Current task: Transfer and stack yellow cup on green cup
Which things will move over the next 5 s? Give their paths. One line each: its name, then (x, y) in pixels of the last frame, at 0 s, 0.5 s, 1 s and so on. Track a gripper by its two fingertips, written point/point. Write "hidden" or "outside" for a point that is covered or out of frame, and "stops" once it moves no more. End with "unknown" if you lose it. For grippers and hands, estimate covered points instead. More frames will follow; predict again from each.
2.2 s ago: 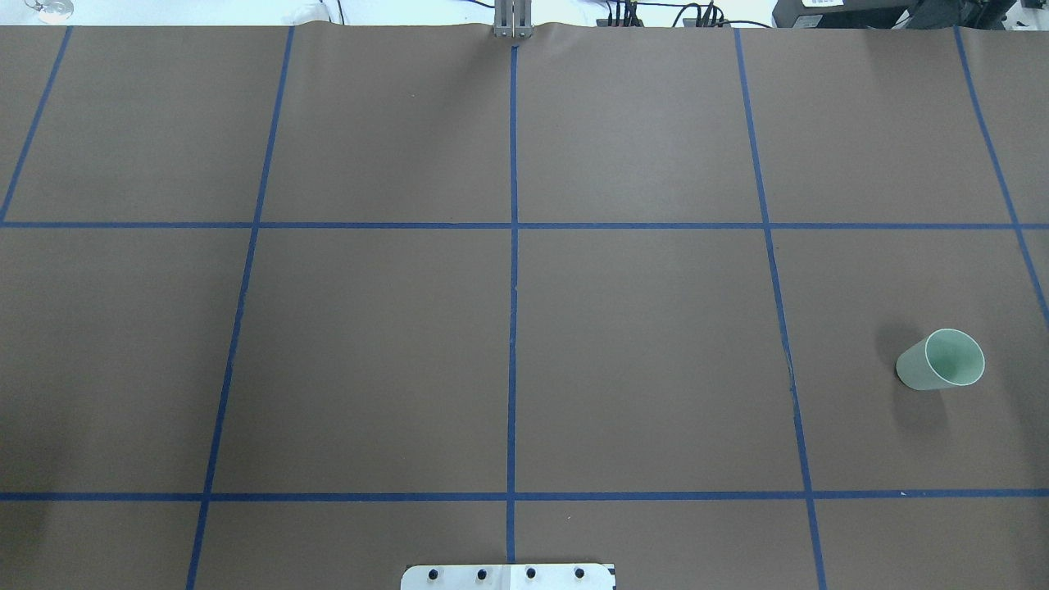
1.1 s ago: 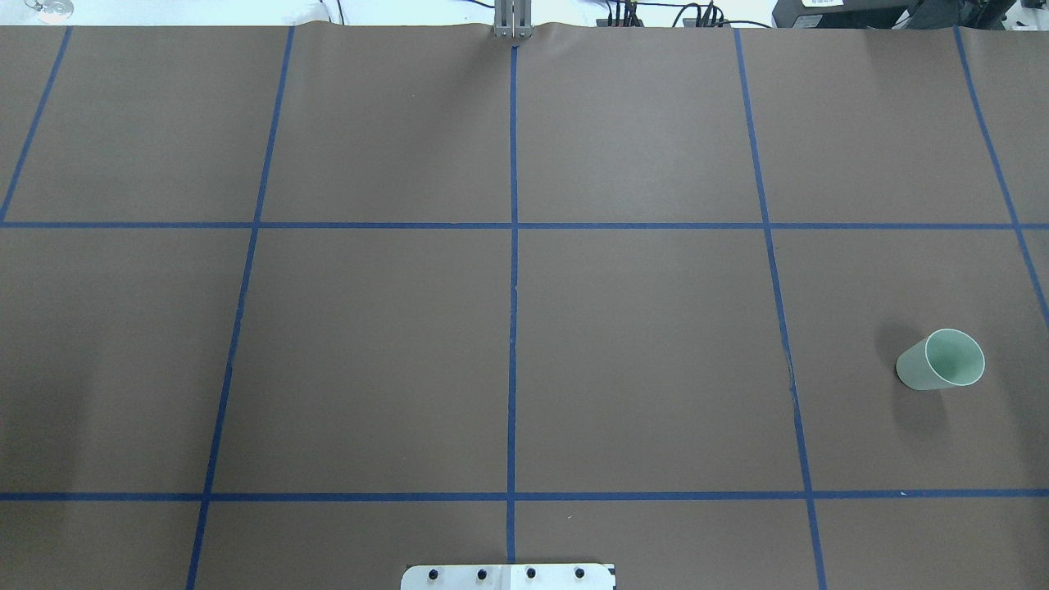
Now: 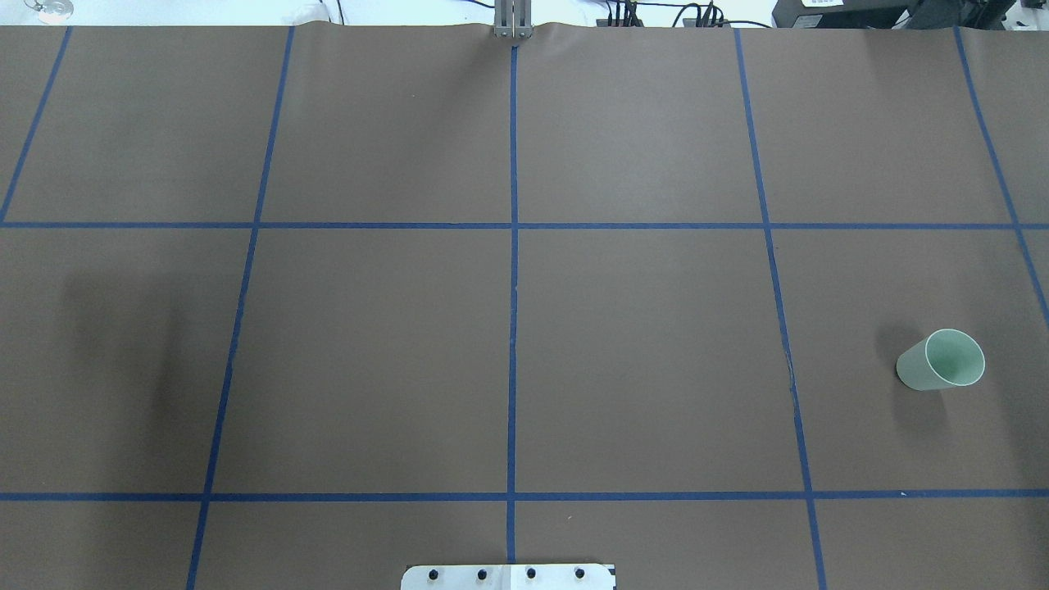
yellow cup: hidden (44, 67) (207, 69) (316, 125) (380, 188) (401, 222) (408, 234) (418, 241) (425, 247) stops
robot's left gripper: outside (24, 62)/(77, 61) (208, 55)/(254, 77) (335, 112)/(368, 151) (389, 175)/(416, 219) (409, 207)/(434, 252) (416, 216)/(440, 262) (427, 221)/(450, 267) (434, 229)/(457, 275) stops
robot's right gripper: outside outside outside (928, 135)/(977, 123) (706, 123)/(761, 124) (537, 143)/(607, 153) (456, 181)/(536, 186) (418, 203)/(497, 201) (425, 221)/(501, 210) (430, 235)/(505, 222) (442, 252)/(506, 239)

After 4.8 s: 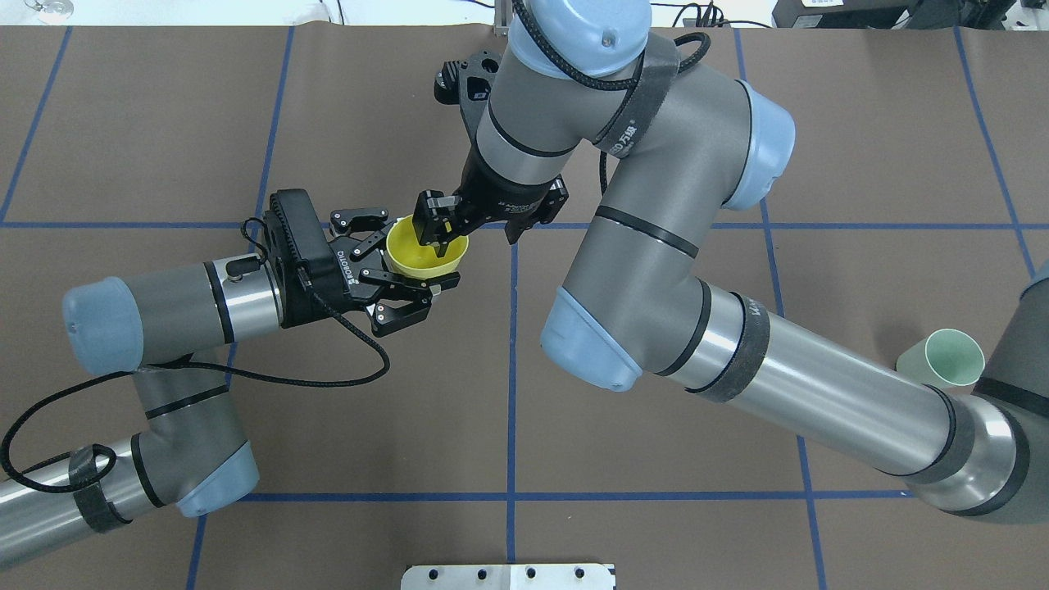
yellow cup: (426, 249) (434, 245) (430, 244) (427, 247) (428, 250) (430, 254) (444, 248) (501, 208) (569, 172) (661, 143) (754, 114)
robot's left gripper: (436, 229)/(459, 276) (444, 225)/(466, 273) (444, 224)/(467, 272) (440, 226)/(463, 274) (441, 229)/(463, 278) (441, 231)/(463, 280) (431, 226)/(460, 291) (430, 226)/(458, 292) (425, 224)/(454, 288) (343, 185)/(381, 236) (160, 137)/(212, 174)
robot's right gripper: (438, 247)/(509, 234) (440, 259)/(494, 248) (439, 267)/(487, 257) (442, 269)/(482, 261) (447, 266)/(472, 261) (453, 262)/(461, 260) (461, 255)/(465, 254) (496, 234)/(499, 233) (601, 153)/(604, 153) (716, 112)/(719, 112) (777, 115)/(780, 116)

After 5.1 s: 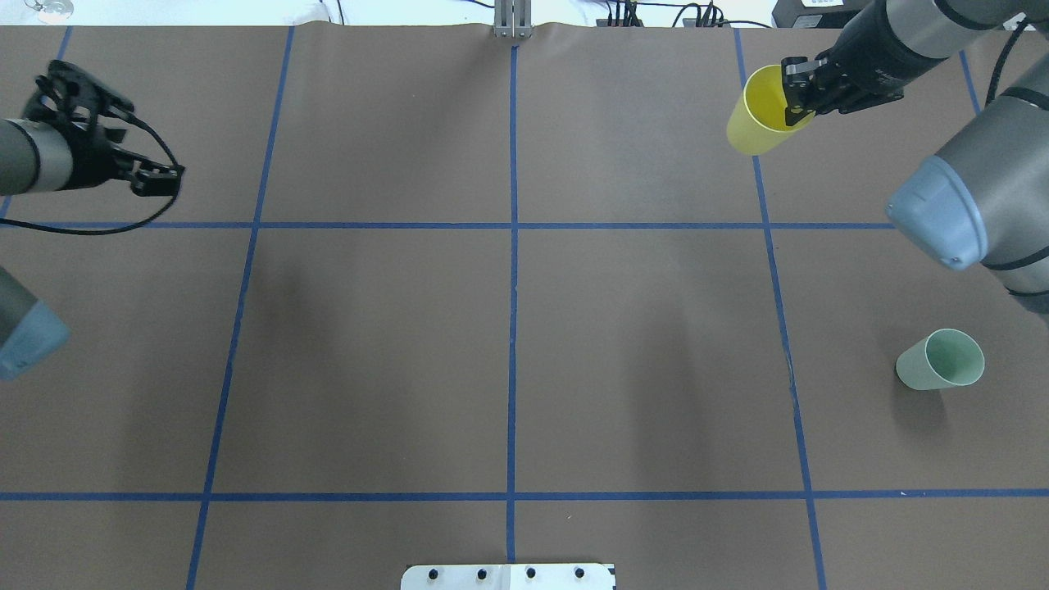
yellow cup: (769, 110) (822, 140) (875, 169) (936, 209) (1000, 277) (1033, 328) (1008, 332) (988, 340) stops
robot's left gripper: (127, 137)/(181, 172) outside/(8, 172) outside outside outside outside outside stops
robot's right gripper: (788, 118)/(791, 119) (853, 148)/(857, 148) (895, 173)/(898, 173) (951, 209)/(954, 208) (1020, 280)/(1023, 279) outside (1022, 330)/(1024, 329) (999, 341)/(1001, 341) (985, 346)/(987, 346) stops

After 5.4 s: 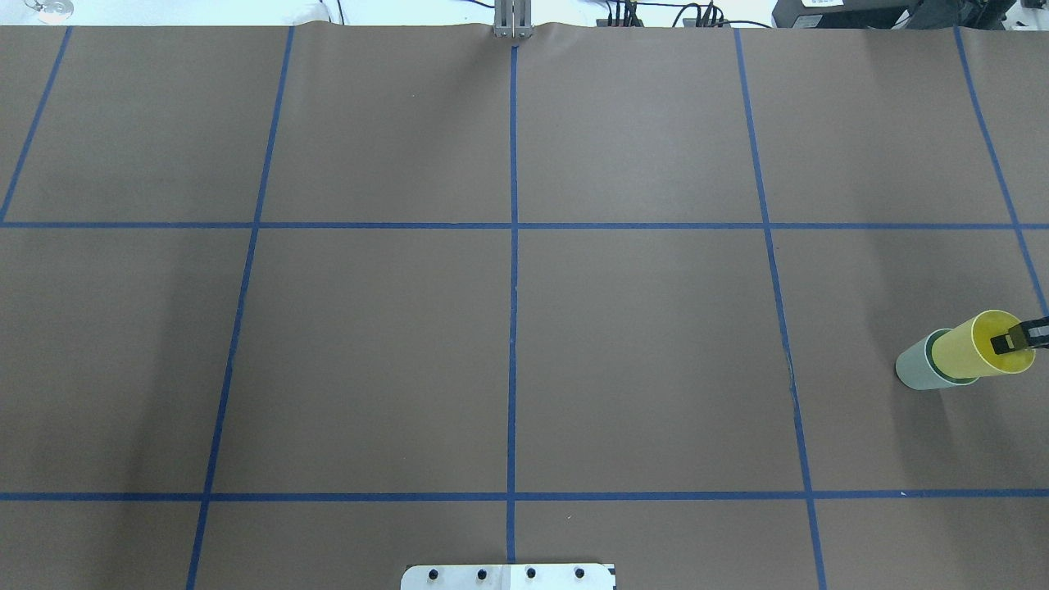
yellow cup: (983, 344) (954, 356) stops
robot's right gripper: (995, 346)/(998, 345) (988, 343)/(1000, 341) (968, 334)/(1012, 327) (997, 293)/outside outside outside outside outside stops

